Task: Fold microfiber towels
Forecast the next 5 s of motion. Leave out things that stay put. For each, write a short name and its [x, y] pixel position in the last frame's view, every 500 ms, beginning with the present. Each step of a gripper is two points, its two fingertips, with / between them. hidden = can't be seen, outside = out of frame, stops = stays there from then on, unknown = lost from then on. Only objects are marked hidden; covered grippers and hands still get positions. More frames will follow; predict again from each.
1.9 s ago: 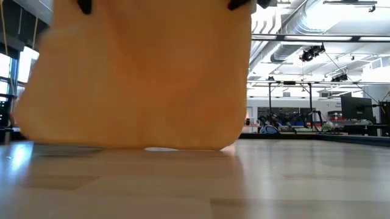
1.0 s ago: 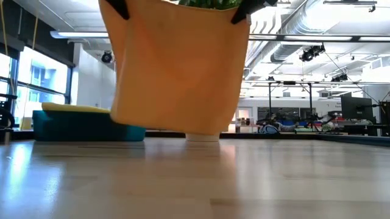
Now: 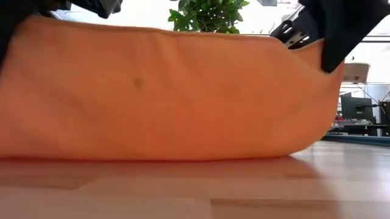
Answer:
orange microfiber towel: [168, 103] [161, 121] [156, 133] [155, 141] [153, 143] [149, 144] [146, 145] [145, 145] [146, 146] [148, 148] [153, 149]
robot's left gripper: outside [50, 113]/[50, 113] [53, 130]/[52, 131] [71, 134]/[71, 135] [82, 128]/[82, 129] [75, 120]/[75, 125] [64, 98]/[57, 99] [37, 141]/[31, 145] [30, 155]/[30, 157] [26, 159]/[32, 155] [29, 153]/[39, 148]
robot's right gripper: [323, 73]/[323, 73] [264, 95]/[264, 95] [246, 119]/[245, 118] [244, 120]/[244, 119] [250, 120]/[247, 118] [256, 111]/[256, 112] [267, 121]/[269, 123] [248, 127]/[257, 134] [250, 142]/[265, 147] [253, 148]/[264, 151] [267, 153]/[267, 153]

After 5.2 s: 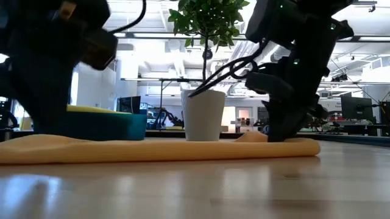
orange microfiber towel: [155, 149] [268, 145] [289, 134] [263, 134] [237, 137] [228, 141] [227, 146] [227, 146] [227, 146] [227, 146] [235, 146]
robot's left gripper: [47, 134]/[56, 125] [110, 55]/[119, 32] outside outside outside outside outside [98, 7]/outside [129, 56]/[140, 40] [151, 126]/[175, 108] [171, 133]/[196, 116]
robot's right gripper: [279, 156]/[279, 156] [338, 133]/[338, 133] [319, 97]/[319, 97] [259, 86]/[259, 86] [223, 86]/[223, 86] [207, 96]/[207, 96] [170, 74]/[182, 88] [261, 76]/[262, 87] [320, 68]/[318, 70] [321, 60]/[322, 66] [329, 72]/[330, 80]

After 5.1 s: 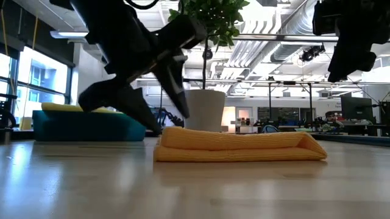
orange microfiber towel: [238, 146] [238, 146] [230, 145] [222, 144] [193, 129] [159, 114] [133, 106] [106, 100] [92, 99] [91, 103] [91, 105]
robot's left gripper: [165, 131]/[190, 117] [149, 150]/[175, 142] [166, 161]/[188, 153] [174, 158]/[175, 157] [170, 108]/[170, 108] [143, 96]/[143, 96] [123, 90]/[123, 90] [91, 78]/[91, 78] [76, 84]/[77, 85] [68, 82]/[73, 86] [75, 88]/[83, 91]
robot's right gripper: [330, 73]/[330, 81] [330, 73]/[330, 82] [331, 74]/[331, 82] [332, 76]/[332, 84] [323, 76]/[324, 83] [310, 76]/[314, 82] [299, 81]/[305, 86] [296, 83]/[302, 87] [297, 83]/[303, 88] [301, 84]/[306, 89] [339, 61]/[340, 75]

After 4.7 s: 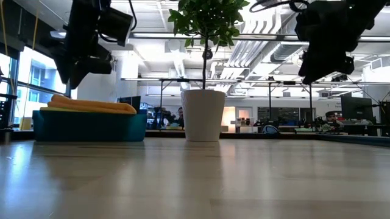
blue microfiber towel: hidden hidden hidden [373, 150] [349, 152] [349, 152] [338, 154] [308, 155] [277, 150] [274, 149] [259, 147]
robot's left gripper: [64, 83]/[71, 88] [95, 90]/[104, 90] [172, 19]/outside outside outside outside outside outside outside outside outside
robot's right gripper: [300, 78]/[304, 84] outside outside outside/[384, 161] [255, 92]/[254, 96] [373, 114]/[368, 117] [373, 155]/[367, 155] [266, 153]/[271, 155] [205, 110]/[210, 116] [295, 137]/[278, 137] [241, 151]/[242, 152]

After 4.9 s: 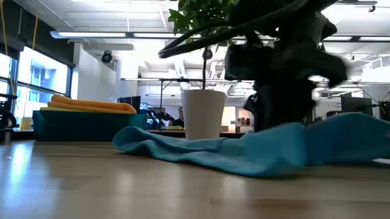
blue microfiber towel: [263, 147] [240, 145] [230, 144] [230, 144] [230, 144] [230, 144] [230, 140] [228, 128] [223, 123] [221, 122] [219, 122]
robot's left gripper: outside outside outside [168, 50]/[169, 40] [168, 68]/[170, 60] [168, 68]/[171, 59] [163, 72]/[166, 66] [189, 65]/[196, 59] [202, 43]/[211, 39] [201, 48]/[210, 44] [197, 52]/[205, 49]
robot's right gripper: [266, 157]/[259, 158] [192, 116]/[202, 126] [247, 103]/[246, 105] [256, 117]/[251, 115] [260, 134]/[254, 131] [257, 137]/[253, 134] [262, 125]/[262, 125] [228, 61]/[228, 61] [214, 44]/[214, 44] [211, 41]/[211, 41] [201, 33]/[201, 33]

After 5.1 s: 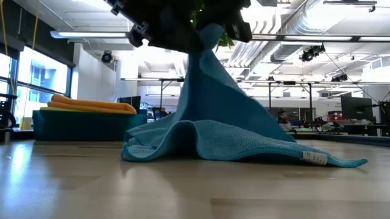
blue microfiber towel: [218, 122] [216, 120] [216, 120] [214, 120] [213, 119] [207, 117] [199, 115] [190, 113] [180, 90] [139, 90] [168, 86]
robot's left gripper: [193, 52]/[202, 50] [183, 66]/[190, 66] [188, 65]/[197, 60] [186, 59]/[195, 57] [180, 55]/[190, 53] [160, 81]/[169, 81] [147, 112]/[155, 113] [138, 102]/[138, 102] outside outside outside
robot's right gripper: [198, 30]/[198, 30] [202, 31]/[202, 31] [201, 30]/[201, 30] [193, 22]/[193, 22] [196, 25]/[196, 25] [186, 12]/[186, 12] [184, 10]/[184, 10] [201, 19]/[201, 19] outside [217, 4]/[217, 4] [222, 11]/[222, 11]

